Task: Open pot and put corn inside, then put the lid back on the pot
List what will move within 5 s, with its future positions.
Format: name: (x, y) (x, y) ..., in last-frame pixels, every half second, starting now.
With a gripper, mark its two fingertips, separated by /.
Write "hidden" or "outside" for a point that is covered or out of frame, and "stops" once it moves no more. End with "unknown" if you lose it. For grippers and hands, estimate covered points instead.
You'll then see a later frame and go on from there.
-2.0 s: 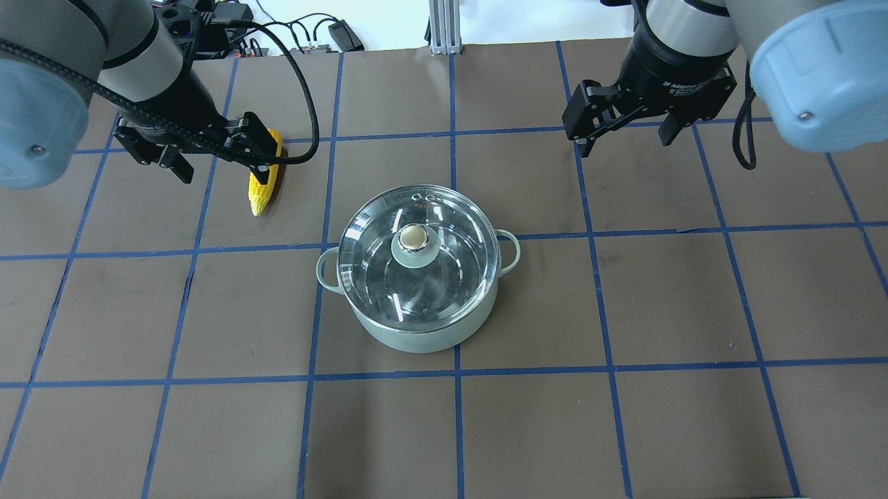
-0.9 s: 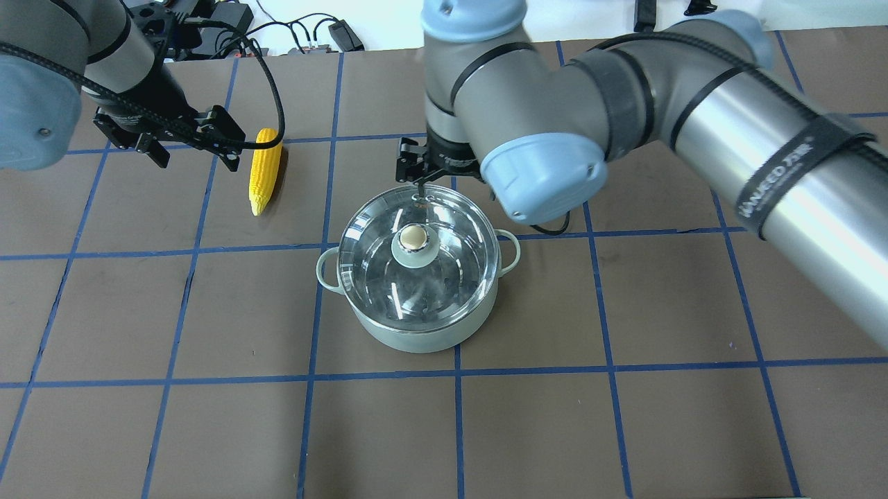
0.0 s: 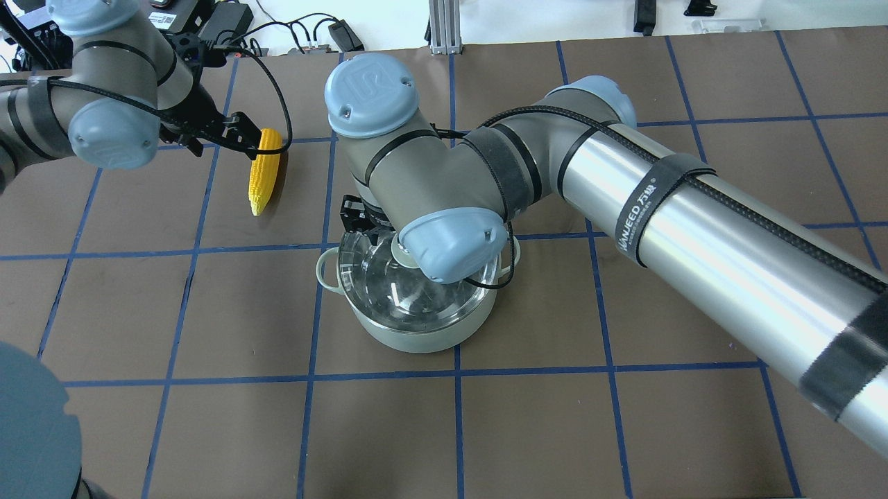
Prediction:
glass pot lid: (418, 256) (412, 257) (475, 209) (571, 169) (641, 158) (652, 159) stops
yellow corn cob: (264, 171) (264, 171) (264, 171) (266, 171) (250, 150) (258, 132) (311, 179) (369, 234) (404, 265) stops
robot's left gripper: (203, 152)/(253, 154) (235, 174)/(279, 175) (245, 185)/(287, 186) (261, 186)/(282, 187) (247, 169)/(267, 168) (252, 155)/(270, 152) (349, 169)/(368, 166) (398, 247)/(417, 248) (394, 278)/(413, 279) (400, 276)/(417, 278) (386, 272)/(430, 275)
robot's right gripper: (378, 241)/(435, 248) (392, 244)/(423, 247) (418, 204)/(452, 207) (559, 149)/(597, 149) (633, 139)/(671, 137) stops

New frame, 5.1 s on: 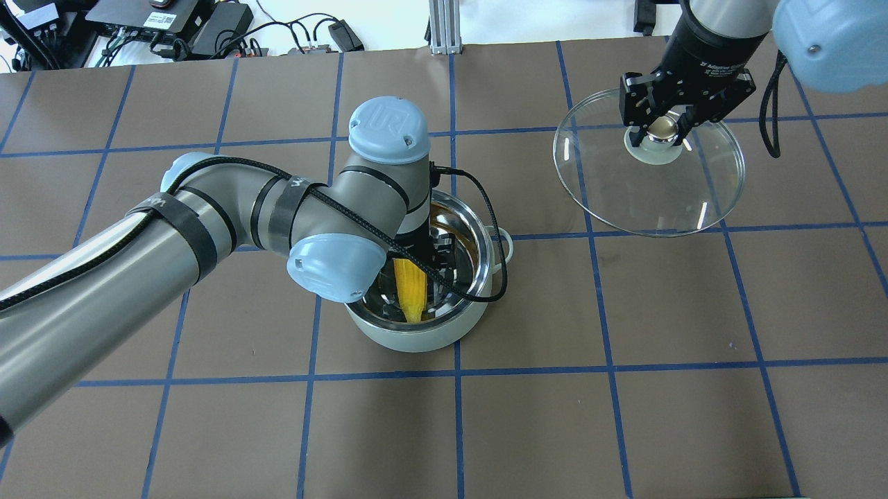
glass pot lid: (649, 161) (632, 161) (544, 182) (450, 223) (410, 249) (398, 258) (400, 258) (405, 256) (409, 255) (413, 255) (416, 254)
robot's left gripper: (380, 271)/(432, 274) (347, 221)/(410, 221) (275, 135)/(344, 127) (180, 116)/(248, 105) (170, 117)/(238, 106) (199, 118)/(267, 109) (208, 117)/(276, 110) stops
robot's right gripper: (635, 143)/(673, 142) (621, 143)/(658, 144) (533, 161)/(569, 163) (435, 200)/(470, 203) (381, 241)/(414, 245) (380, 245)/(413, 246) (384, 246)/(416, 246) (388, 244)/(420, 244) (391, 246)/(423, 246) (396, 243)/(428, 243) (397, 241)/(433, 241)

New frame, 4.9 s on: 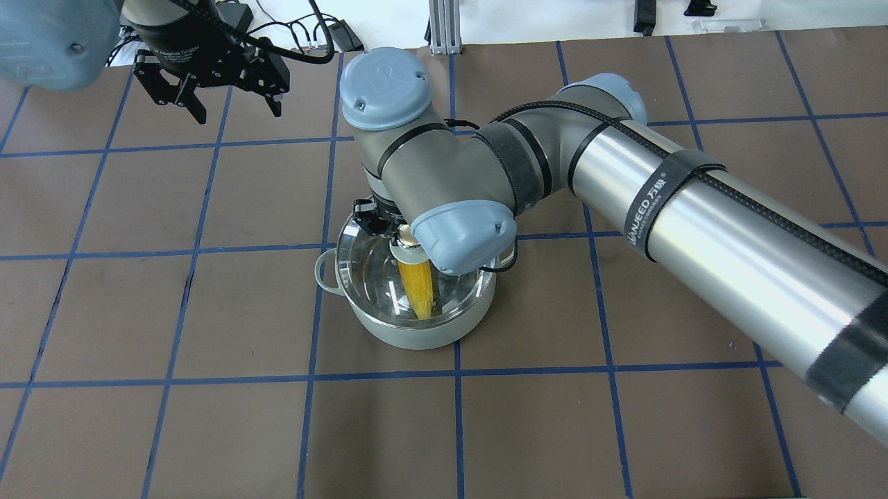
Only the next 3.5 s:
robot's right gripper: (398, 242)/(433, 241) (392, 234)/(444, 233) (470, 176)/(535, 173) (591, 137)/(664, 128) (613, 132)/(687, 121) stops

